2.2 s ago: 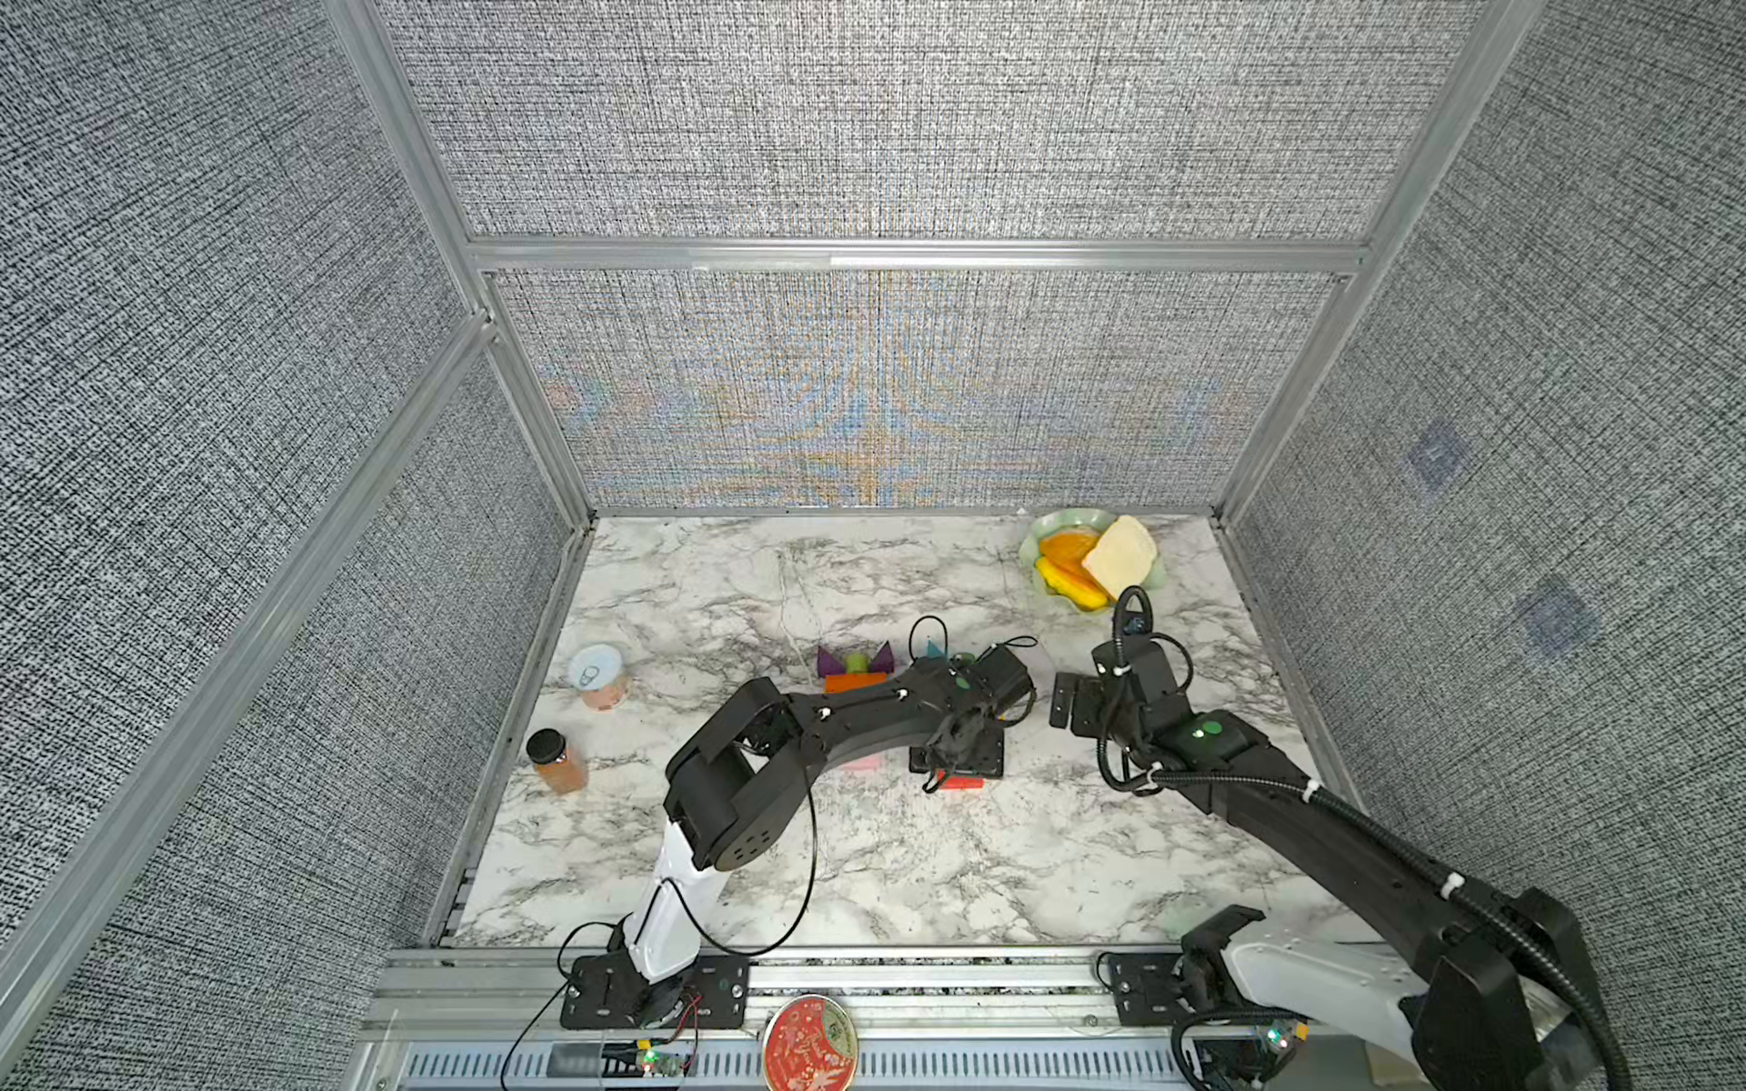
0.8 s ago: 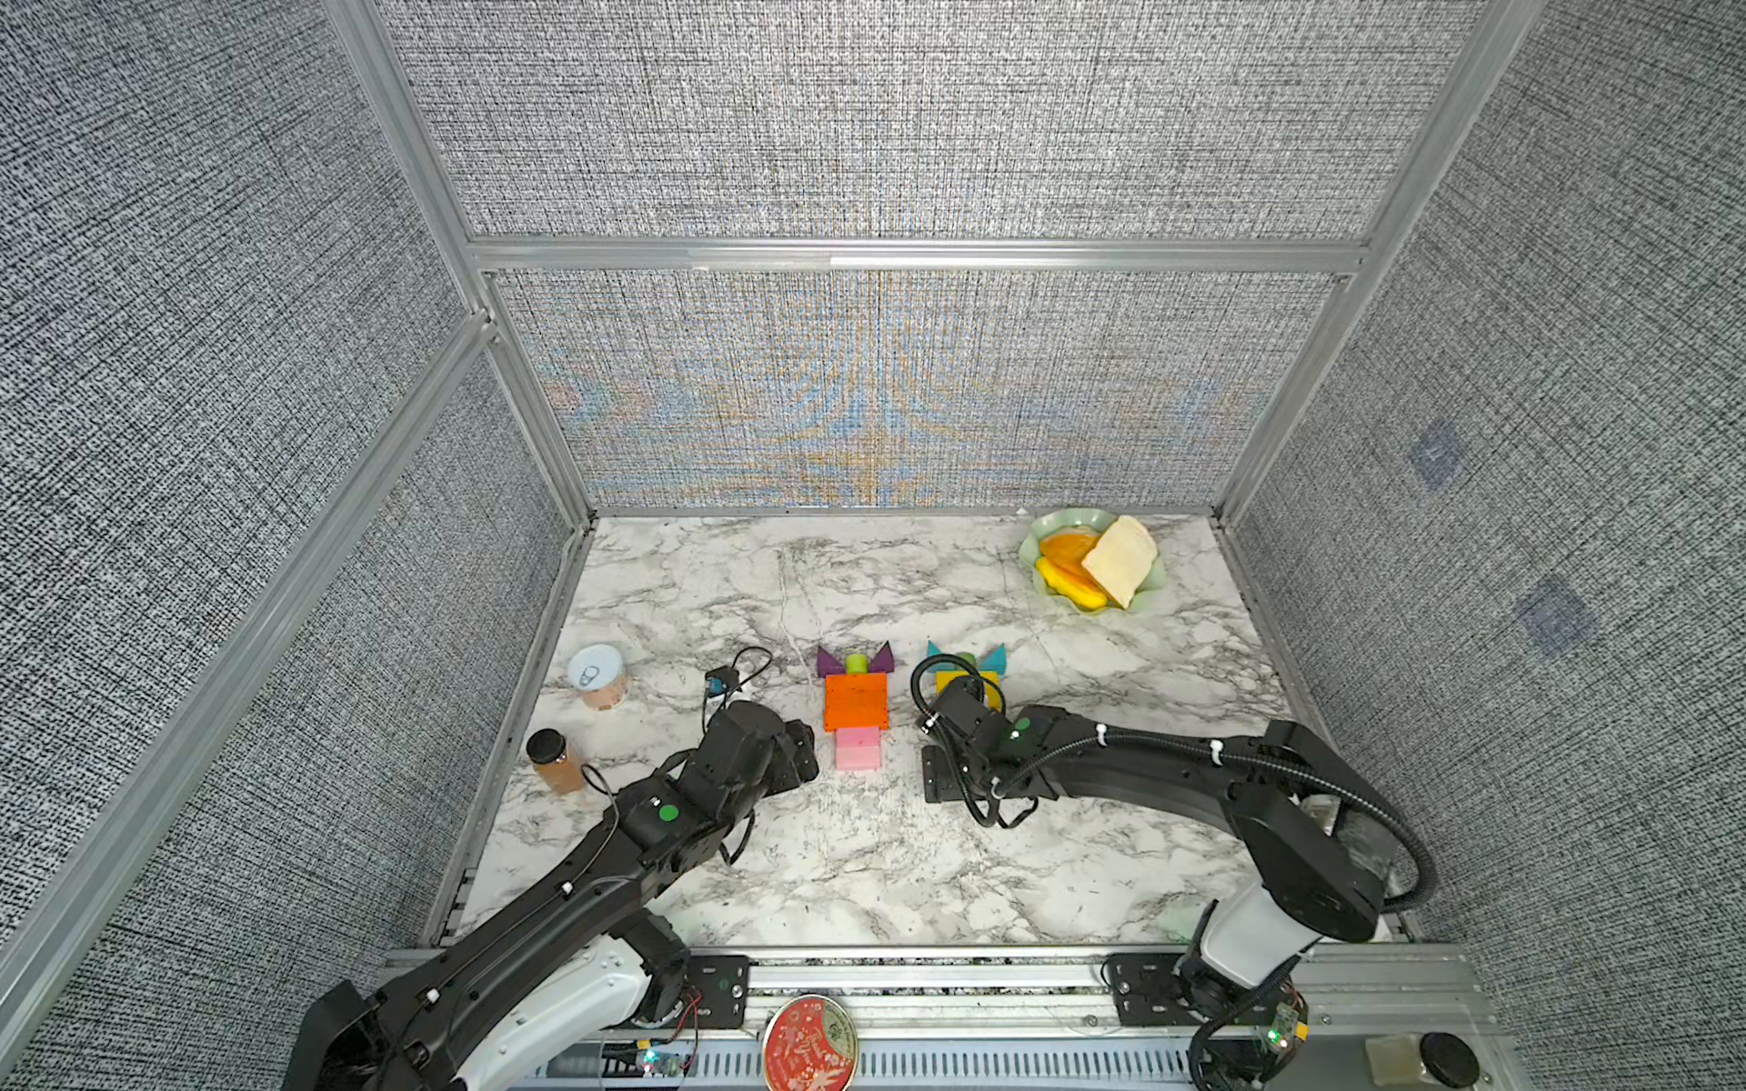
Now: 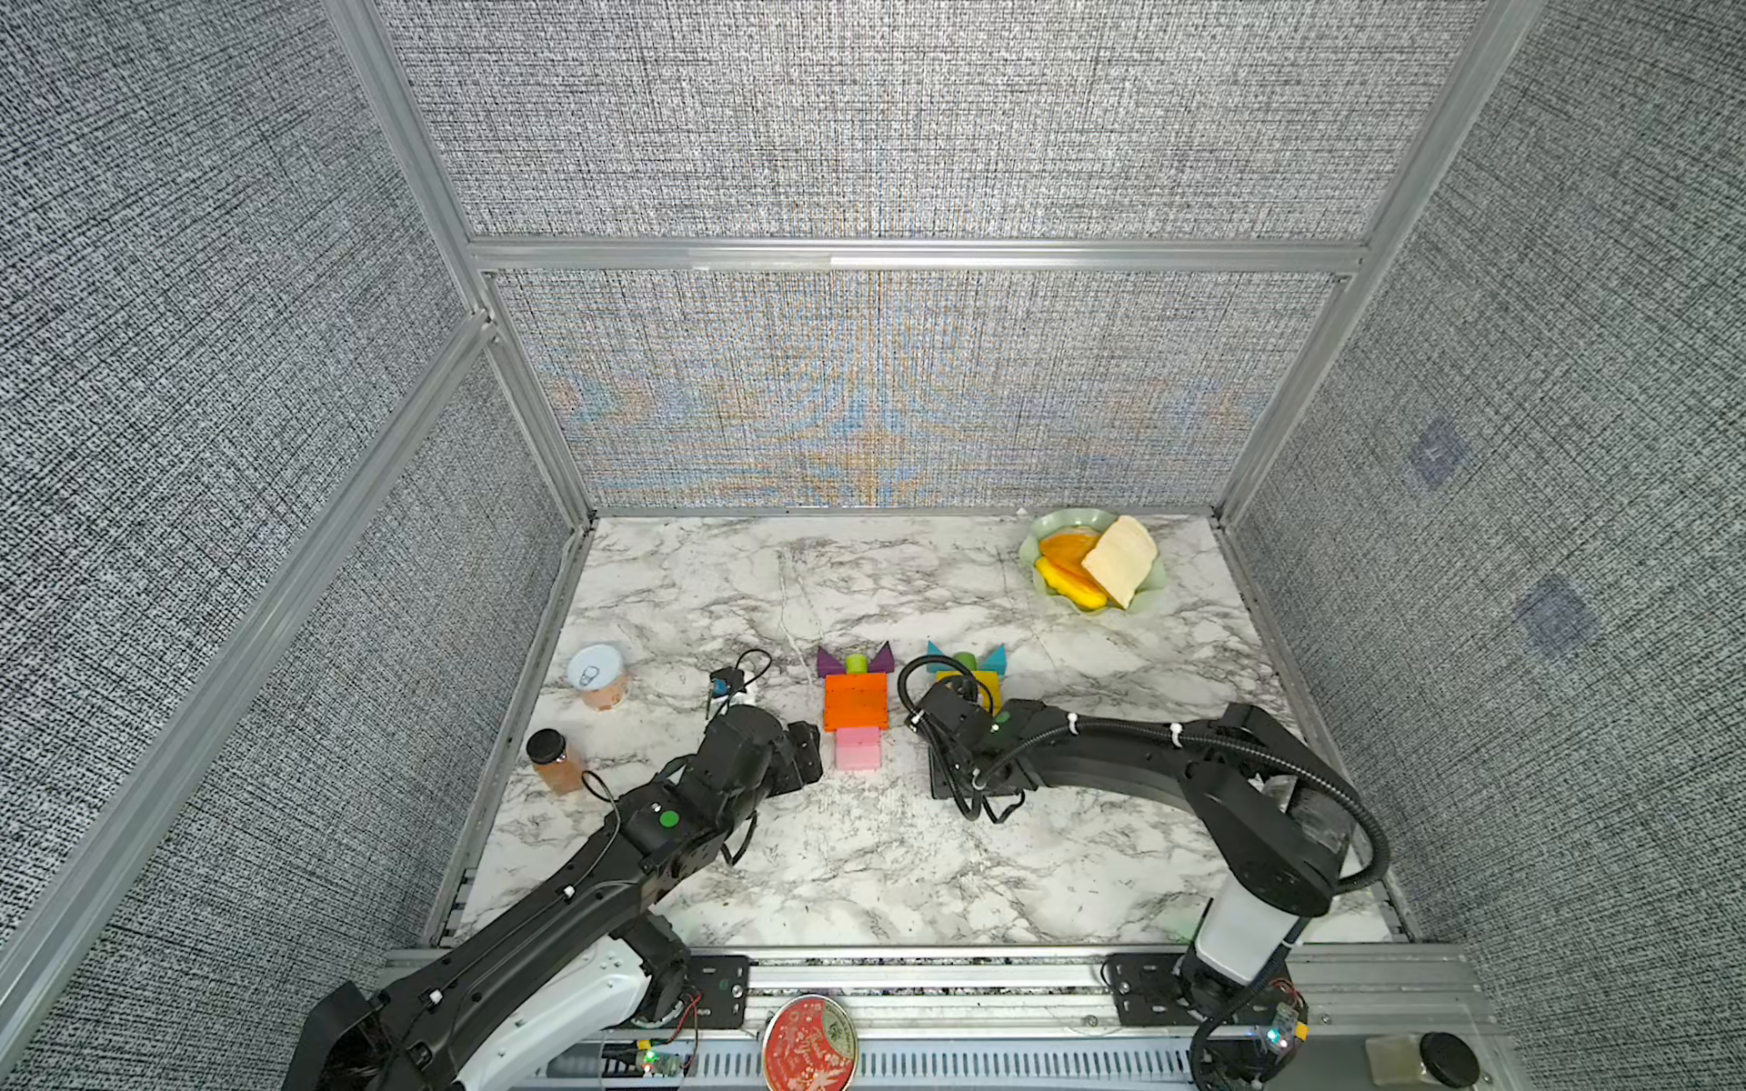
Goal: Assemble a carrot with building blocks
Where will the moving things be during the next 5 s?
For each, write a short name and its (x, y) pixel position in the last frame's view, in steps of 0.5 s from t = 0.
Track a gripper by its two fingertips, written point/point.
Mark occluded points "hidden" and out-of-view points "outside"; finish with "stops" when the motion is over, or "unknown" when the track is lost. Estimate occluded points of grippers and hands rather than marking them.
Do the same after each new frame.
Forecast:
robot's left gripper: (760, 746)/(816, 731) (760, 746)/(816, 732) (760, 746)/(817, 732) (762, 746)/(818, 732) (771, 739)/(827, 726) (774, 740)/(830, 727) (774, 740)/(830, 727) (767, 741)/(823, 726) (753, 747)/(808, 727) (753, 745)/(809, 723) (688, 809)/(750, 770)
robot's right gripper: (941, 773)/(981, 770) (953, 745)/(992, 743) (954, 742)/(998, 740) (968, 738)/(1006, 736) (976, 755)/(1003, 748) (969, 753)/(995, 746) (972, 749)/(998, 741) (976, 742)/(1003, 734) (979, 748)/(1006, 740) (981, 746)/(1009, 738) (968, 750)/(1015, 735)

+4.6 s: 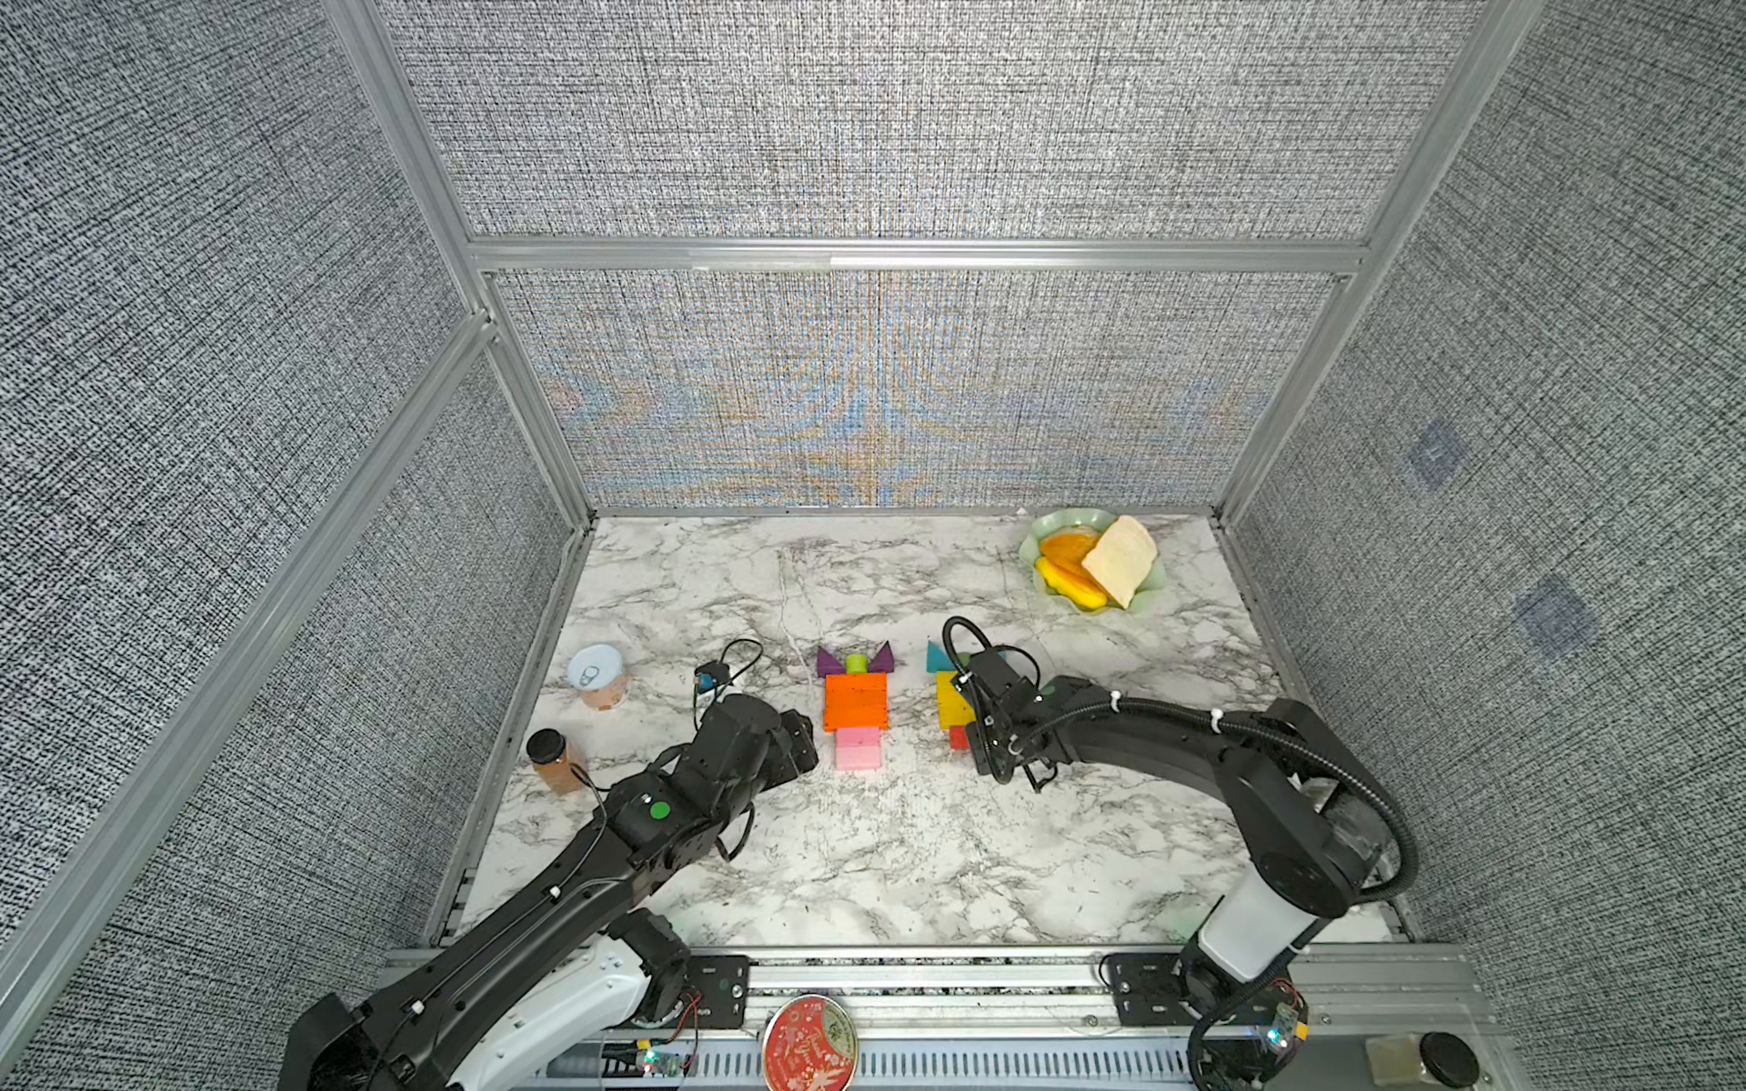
robot's left gripper: (753, 745)/(808, 723) (681, 822)/(744, 781) (666, 846)/(723, 796) (677, 855)/(726, 813) (700, 837)/(748, 804) (729, 828)/(777, 797) (729, 828)/(783, 803) (731, 827)/(773, 806) (752, 827)/(797, 809) (852, 808)/(899, 799) (933, 792)/(978, 792)
robot's right gripper: (981, 747)/(1008, 739) (968, 750)/(1020, 734) (976, 764)/(1036, 743) (977, 762)/(1037, 740) (974, 762)/(1035, 741) (975, 763)/(1035, 742) (977, 766)/(1038, 745) (983, 768)/(1044, 747) (988, 762)/(1050, 743) (1043, 736)/(1110, 738) (1052, 741)/(1118, 747)

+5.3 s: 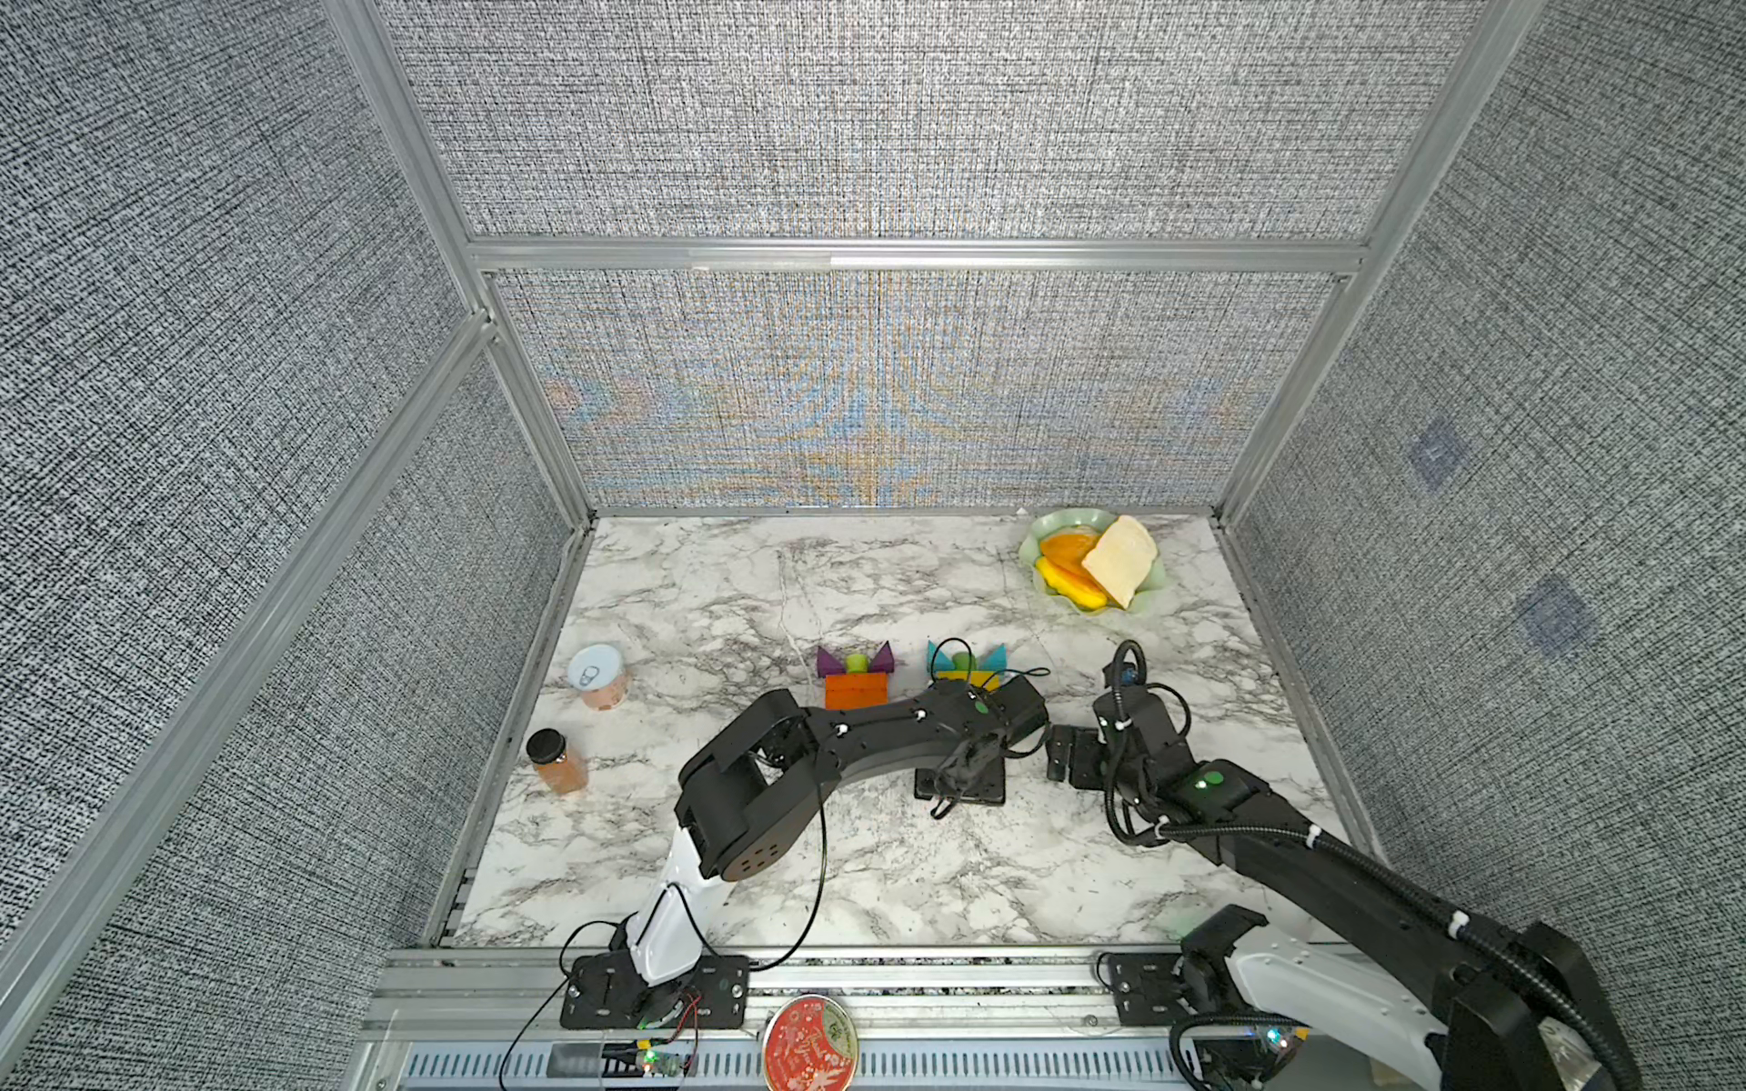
robot's left gripper: (935, 788)/(984, 793) (922, 776)/(993, 787) (846, 745)/(920, 745) (761, 767)/(827, 748) stops
robot's right gripper: (1048, 740)/(1114, 745) (1048, 740)/(1115, 745) (1021, 770)/(1060, 770) (941, 788)/(991, 785) (940, 791)/(988, 791) (942, 782)/(986, 783) (945, 782)/(988, 782) (951, 771)/(995, 771) stops

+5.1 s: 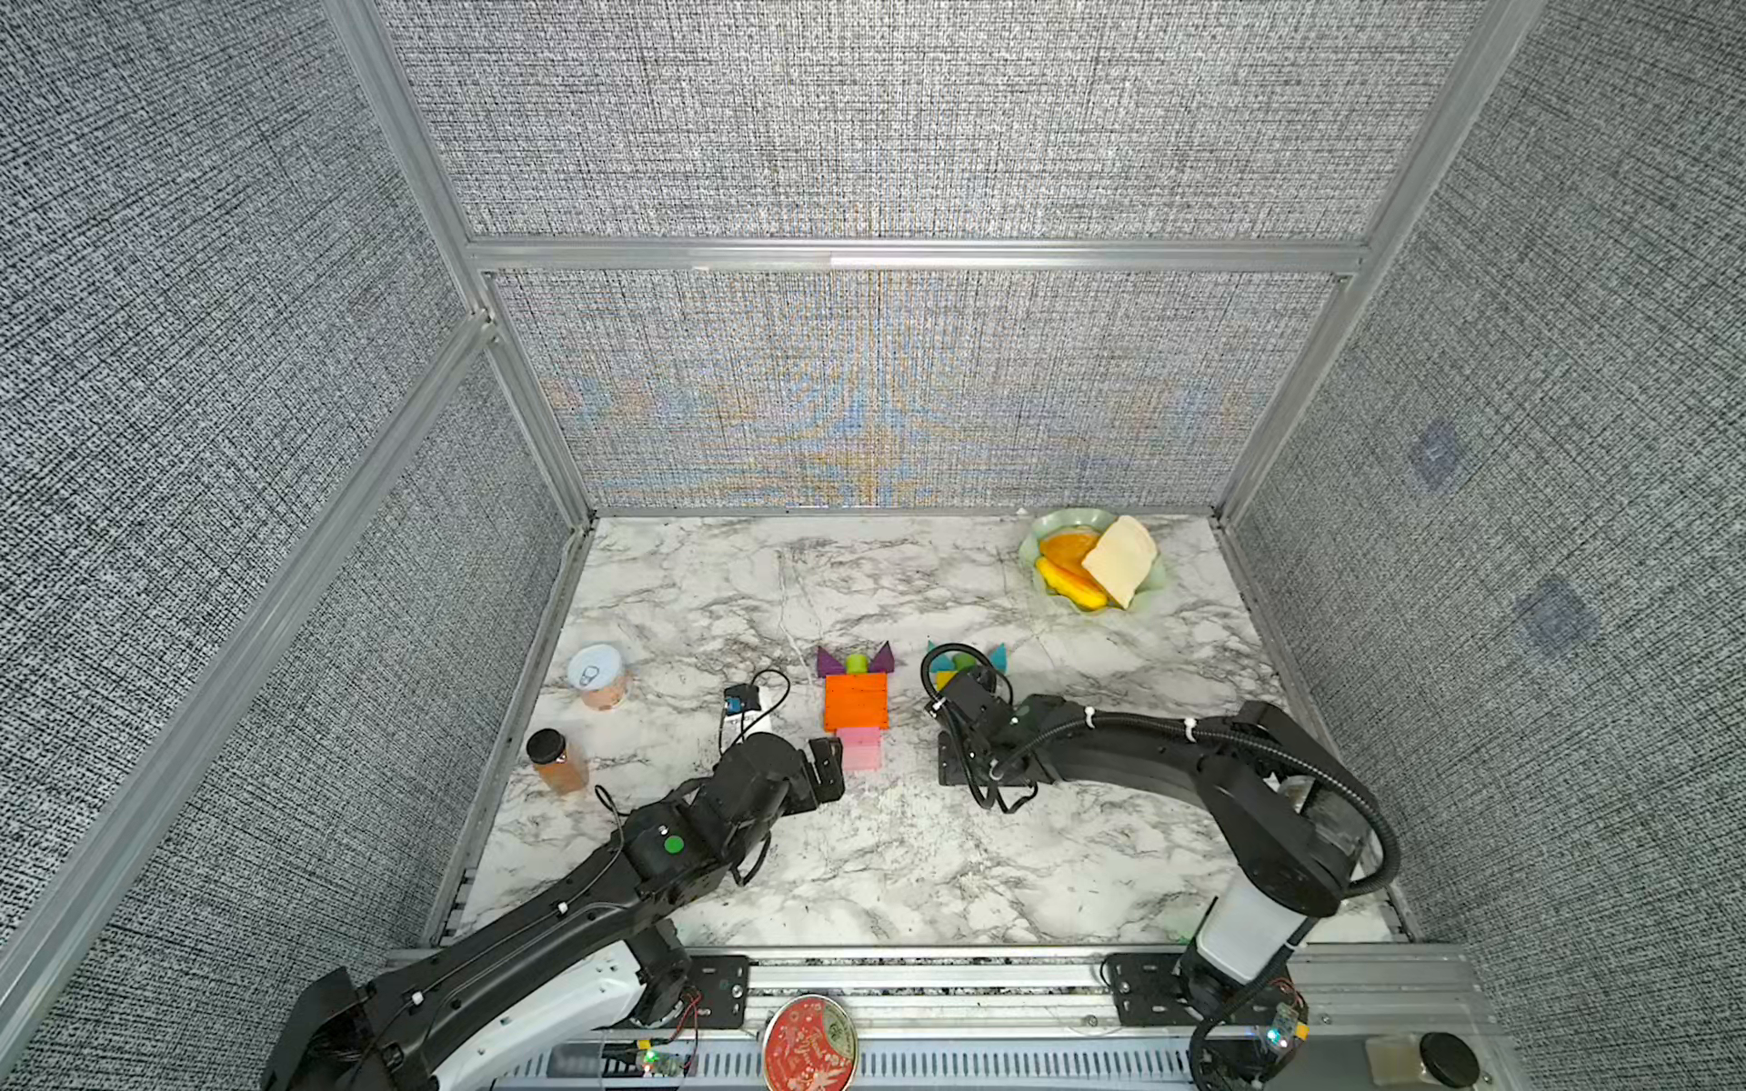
robot's left gripper: (772, 759)/(839, 744) (772, 759)/(839, 745) (777, 756)/(844, 742) (778, 754)/(845, 741) (780, 755)/(847, 743) (780, 755)/(847, 743) (780, 755)/(847, 743) (779, 754)/(846, 741) (780, 755)/(846, 742) (779, 755)/(846, 742) (743, 665)/(822, 659)
robot's right gripper: (947, 760)/(995, 761) (957, 756)/(1008, 757) (972, 765)/(1022, 764) (975, 764)/(1026, 762) (968, 768)/(1018, 764) (953, 771)/(1002, 765) (949, 766)/(998, 760) (957, 760)/(1007, 755) (969, 771)/(1018, 764) (969, 767)/(1019, 760) (963, 662)/(1035, 647)

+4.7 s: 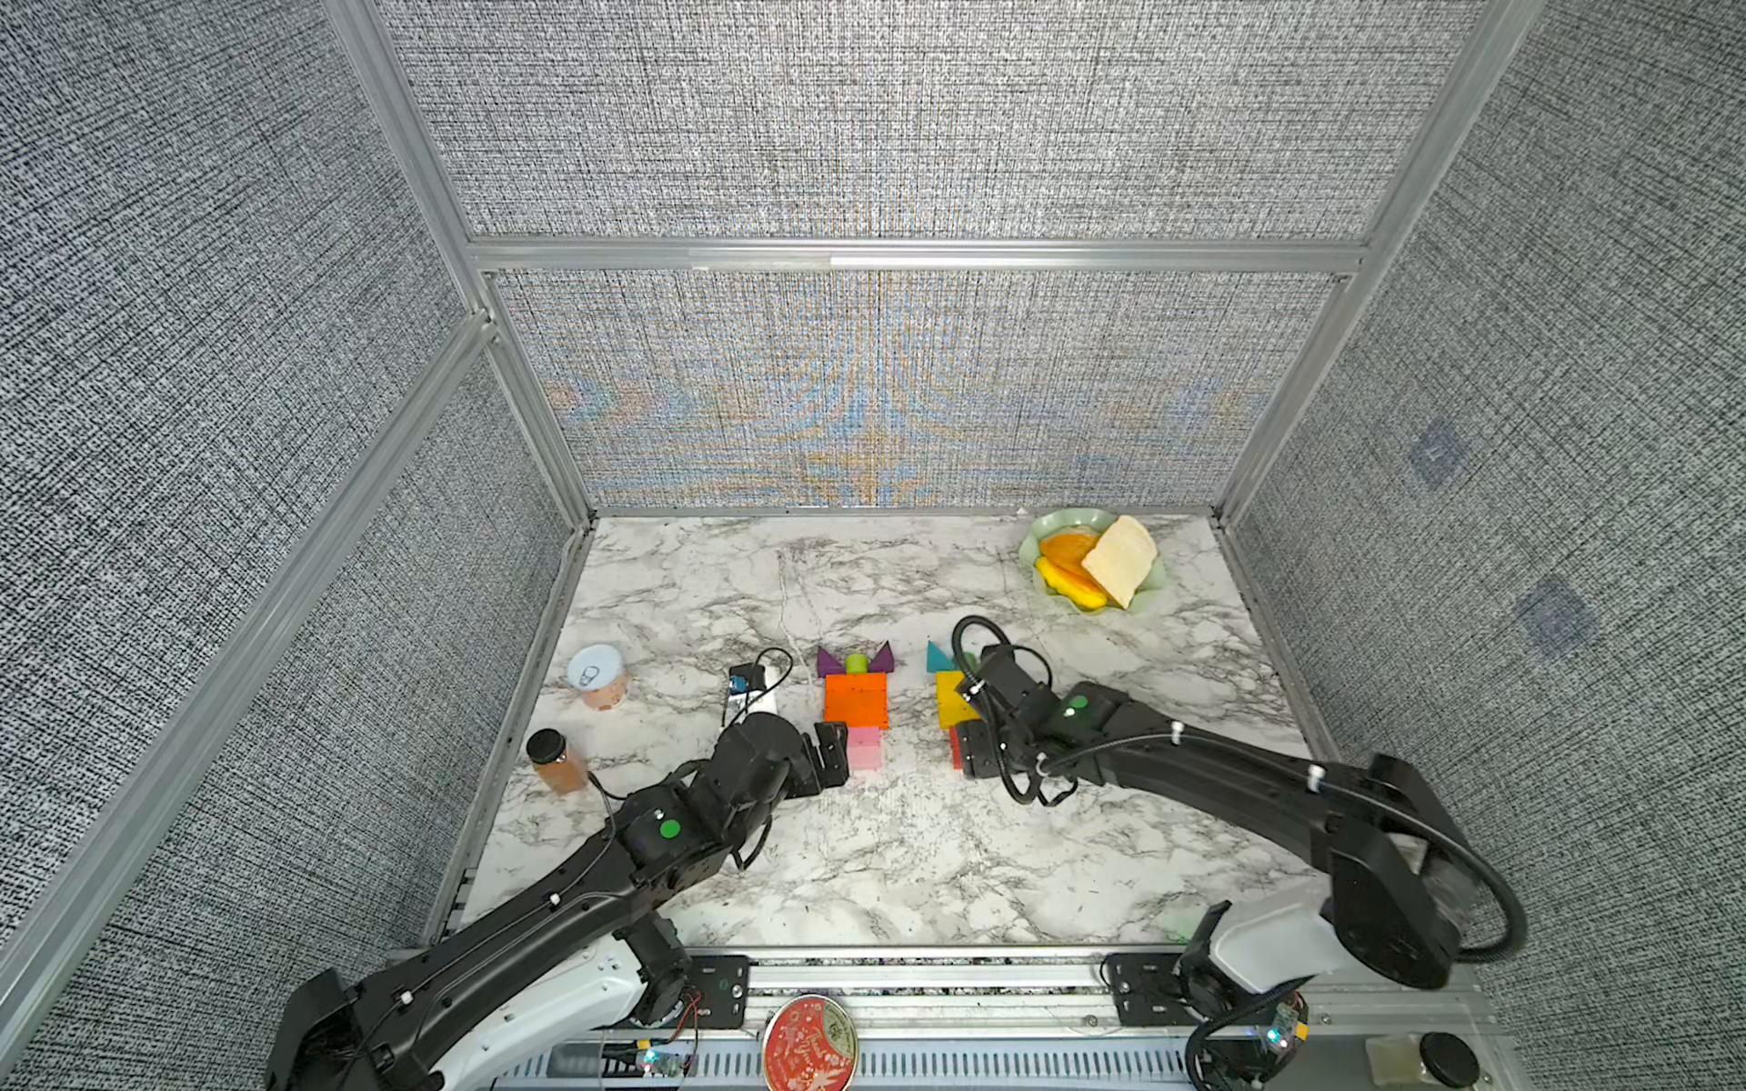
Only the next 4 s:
robot's left gripper: (774, 737)/(843, 725) (721, 659)/(804, 656) (636, 689)/(714, 678) (603, 678)/(678, 660) (625, 665)/(697, 656) stops
robot's right gripper: (966, 745)/(1019, 736) (983, 657)/(1056, 641) (1132, 665)/(1206, 673) (1119, 667)/(1186, 671) (1111, 681)/(1177, 682) (1120, 654)/(1186, 658) stops

